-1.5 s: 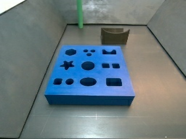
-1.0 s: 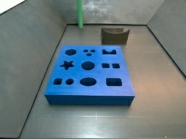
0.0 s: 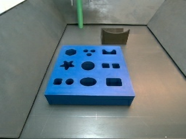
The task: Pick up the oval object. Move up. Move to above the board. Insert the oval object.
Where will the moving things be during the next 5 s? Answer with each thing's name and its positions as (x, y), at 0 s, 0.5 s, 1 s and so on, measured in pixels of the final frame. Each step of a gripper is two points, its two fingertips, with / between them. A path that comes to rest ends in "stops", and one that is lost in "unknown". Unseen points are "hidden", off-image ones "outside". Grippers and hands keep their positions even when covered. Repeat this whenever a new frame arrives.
green oval peg: (80, 13) (80, 13) (81, 13) (82, 11) (82, 6) (81, 3) hidden hidden hidden (79, 1) (85, 3)
gripper: (89, 6)/(74, 5) (85, 6)/(78, 6) (84, 6)/(78, 6) (85, 4)/(79, 4) outside outside outside outside outside outside outside

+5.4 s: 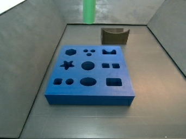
green oval peg: (89, 6) (90, 6) (88, 7) (93, 12) (94, 15) (96, 19) (101, 25) (100, 33) (98, 42) (93, 51) (90, 58)
gripper: outside outside outside outside outside outside (113, 7)/(104, 3) (107, 24)/(106, 18) (102, 35)/(104, 28) (98, 48)/(99, 40) (93, 53)/(95, 44)

